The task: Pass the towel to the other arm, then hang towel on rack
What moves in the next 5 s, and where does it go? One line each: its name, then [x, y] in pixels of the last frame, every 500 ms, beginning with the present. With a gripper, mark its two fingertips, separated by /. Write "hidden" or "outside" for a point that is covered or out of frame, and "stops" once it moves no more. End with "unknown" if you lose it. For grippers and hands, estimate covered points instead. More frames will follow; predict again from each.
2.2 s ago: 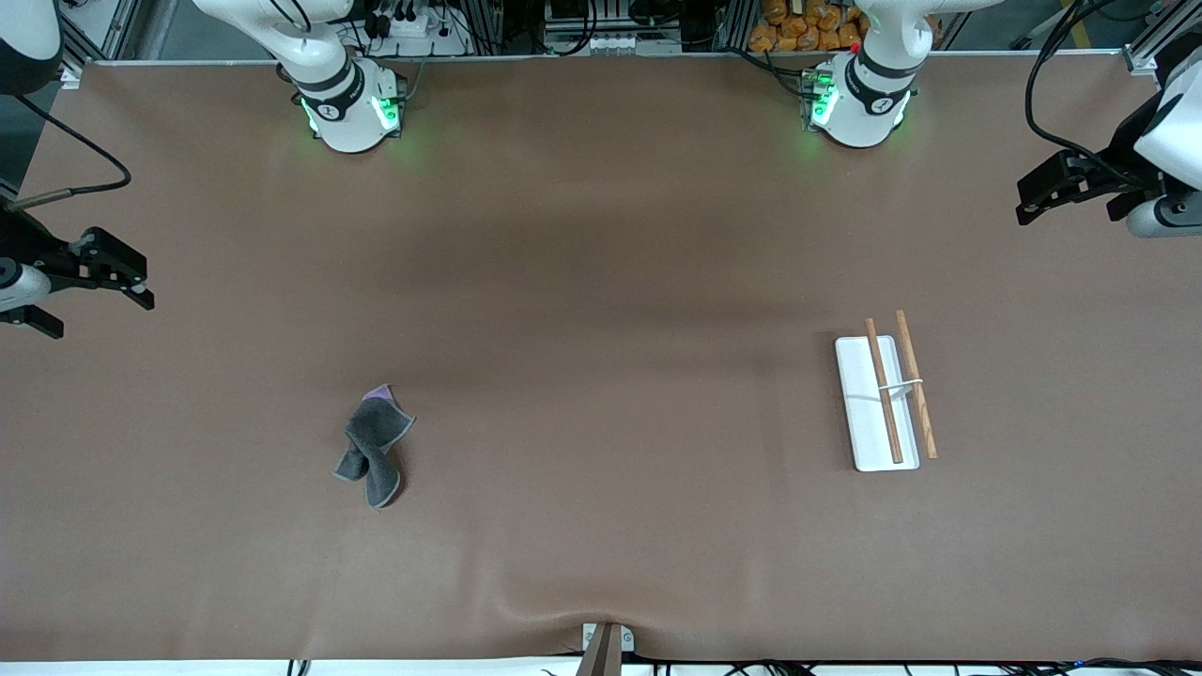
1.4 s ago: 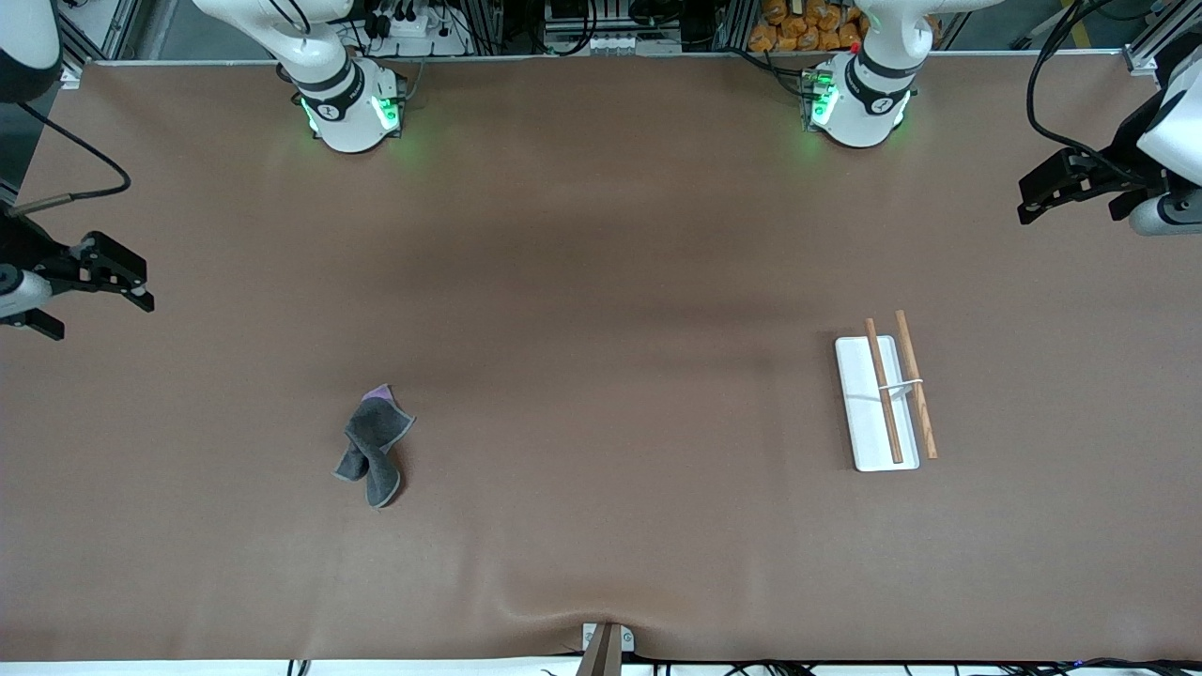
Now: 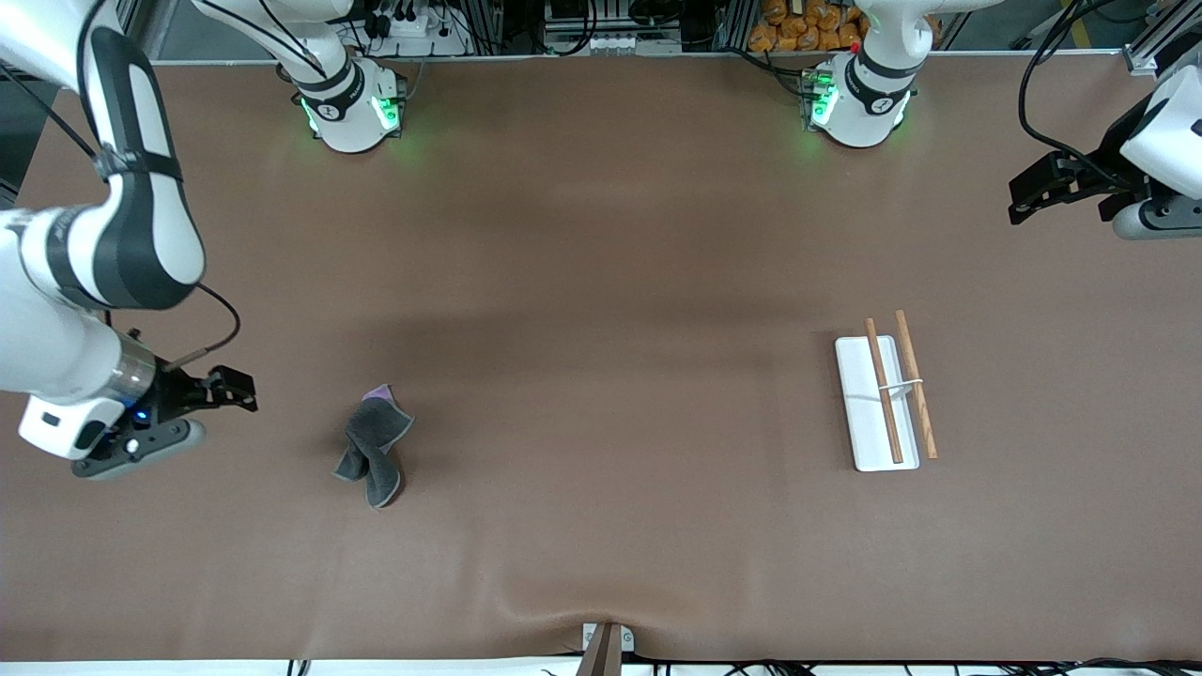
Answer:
grey and purple towel: [376, 443] [376, 443] [376, 443] [376, 443] [376, 443] [383, 438] [419, 419] [479, 403] [542, 388] [623, 376] [707, 349]
robot's left gripper: [1015, 218]/[1097, 214] [1014, 218]/[1096, 215] [1013, 219]/[1095, 215] [1012, 219]/[1094, 215] [1012, 219]/[1094, 215] [1011, 219]/[1093, 215] [1011, 219]/[1093, 215] [1010, 219]/[1091, 215] [1004, 221]/[1085, 218] [968, 251]/[1041, 251] [919, 308]/[979, 307]
robot's right gripper: [188, 430]/[251, 406] [265, 435]/[315, 419] [306, 438]/[351, 429] [329, 443]/[373, 434] [352, 436]/[372, 433] [366, 430]/[368, 430] [398, 420]/[399, 420] [456, 411]/[457, 412] [515, 400]/[517, 401] [580, 392]/[580, 394] [673, 356]/[674, 359]

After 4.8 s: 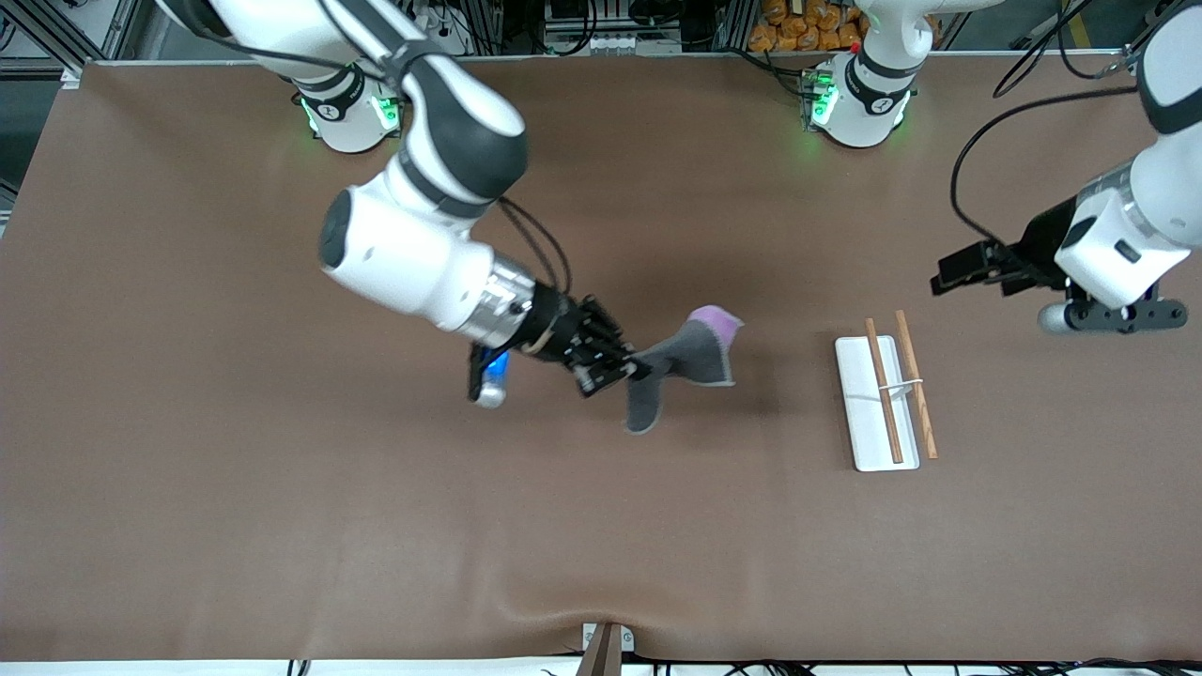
grey and purple towel: [684, 362] [752, 324] [757, 337] [746, 354] [743, 357] [742, 357] [742, 358] [741, 359] [739, 360] stops
robot's left gripper: [936, 287]/[1001, 287] [883, 352]/[929, 342] [840, 356]/[881, 327] [797, 354]/[831, 315] [786, 371]/[812, 330] [768, 378]/[793, 336] [762, 391]/[783, 347] [767, 403]/[783, 357] [767, 404]/[781, 361] [762, 402]/[775, 365] [755, 381]/[760, 369]
robot's right gripper: [644, 370]/[644, 373] [720, 327]/[721, 330] [728, 343]/[729, 345] [720, 357]/[720, 359] stops

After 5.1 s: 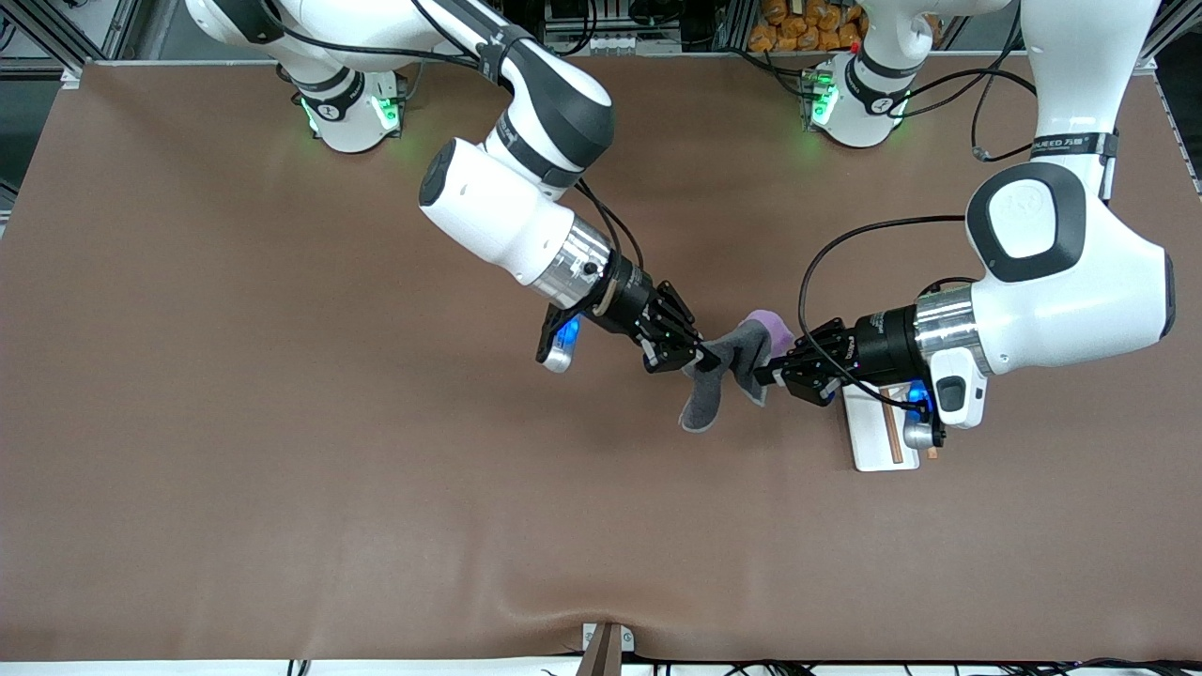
grey and purple towel: [732, 364] [734, 366] [756, 381] [798, 376] [808, 378] [812, 380] [833, 380] [868, 378] [903, 376] [901, 377] [892, 379]
robot's left gripper: [756, 377]/[759, 370] [764, 373]/[765, 372] [818, 375]/[819, 374] [841, 367]/[841, 367] [846, 364]/[847, 363] [861, 362]/[862, 362] [897, 359]/[898, 359] [971, 356]/[972, 356] [991, 359]/[992, 359] [1003, 360]/[1013, 360] [997, 362]/[1048, 361]
robot's right gripper: [715, 362]/[715, 365] [714, 363]/[714, 366] [713, 360]/[714, 370] [704, 332]/[710, 381] [630, 314]/[658, 361] [504, 304]/[551, 340] [357, 342]/[416, 355] [207, 374]/[267, 369] [110, 351]/[180, 342] [141, 311]/[213, 306] [103, 318]/[178, 314]

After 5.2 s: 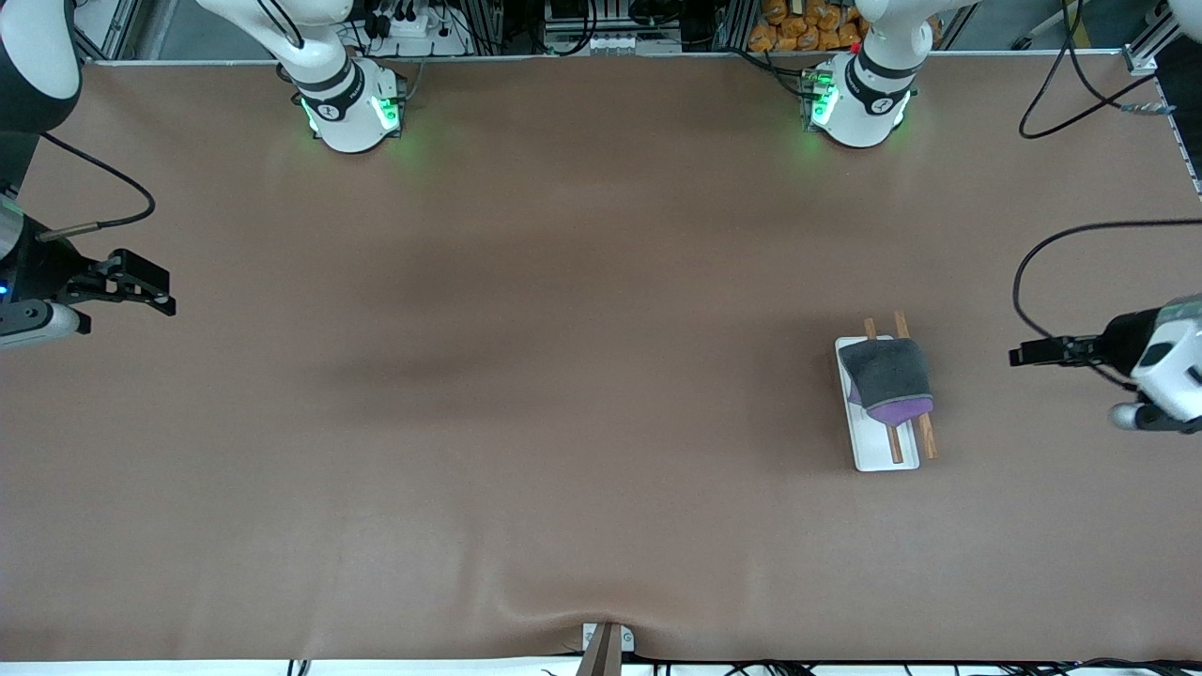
robot's left gripper: [1013, 360]/[1070, 360] [1057, 312]/[1127, 316] [1049, 280]/[1127, 286] [1021, 255]/[1102, 260] [1025, 237]/[1105, 240] [1026, 212]/[1105, 210] [1032, 213]/[1112, 211] [1030, 218]/[1110, 215] stops
robot's right gripper: [93, 324]/[171, 308] [67, 318]/[149, 307] [75, 299]/[156, 289] [80, 292]/[161, 284] [87, 287]/[167, 280] [106, 287]/[186, 279] [140, 280]/[221, 275] [130, 280]/[210, 276] stops

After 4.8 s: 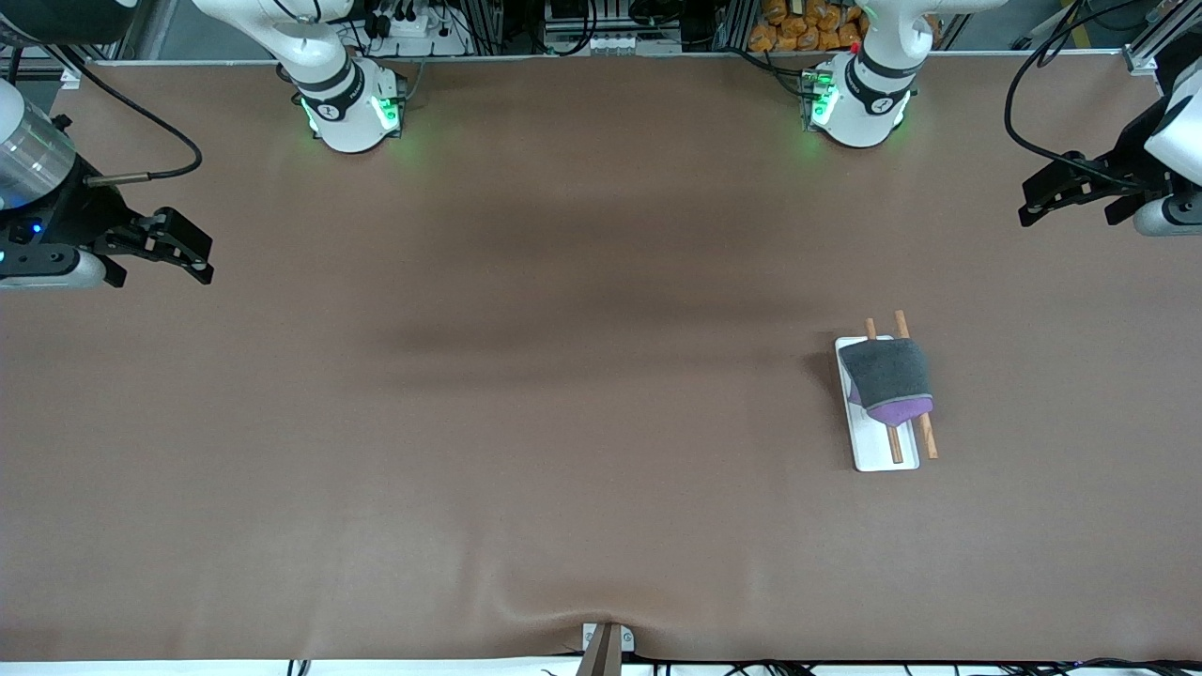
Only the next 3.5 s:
robot's right gripper: [127, 280]/[207, 277] [127, 280]/[207, 277] [125, 280]/[205, 277] [98, 281]/[178, 282] [91, 281]/[171, 283] [78, 281]/[158, 284] [35, 283]/[114, 281] [31, 282]/[109, 280]

